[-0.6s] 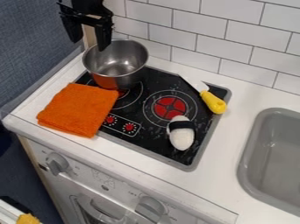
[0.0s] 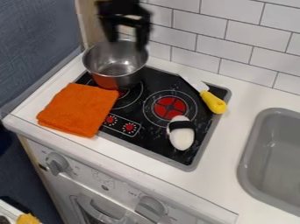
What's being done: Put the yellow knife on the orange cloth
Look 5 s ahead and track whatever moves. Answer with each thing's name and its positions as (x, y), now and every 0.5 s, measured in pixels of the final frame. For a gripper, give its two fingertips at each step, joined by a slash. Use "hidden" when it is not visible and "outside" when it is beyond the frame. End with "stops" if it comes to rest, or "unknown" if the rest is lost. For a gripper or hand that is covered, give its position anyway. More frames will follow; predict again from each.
toy knife with yellow handle: (206, 95) (206, 95) (206, 95) (206, 95) (211, 92) (212, 87) (210, 67) (156, 48) (112, 73) (67, 98) (64, 104)
black robot gripper: (112, 41)/(141, 51) (139, 60)/(170, 70) (166, 80)/(199, 89) (192, 99)/(228, 108) (202, 106)/(230, 111) (201, 104)/(223, 109) (195, 84)/(220, 90) (133, 68)/(152, 76) (87, 90)/(104, 100) (40, 112)/(56, 124) (35, 111)/(52, 125)

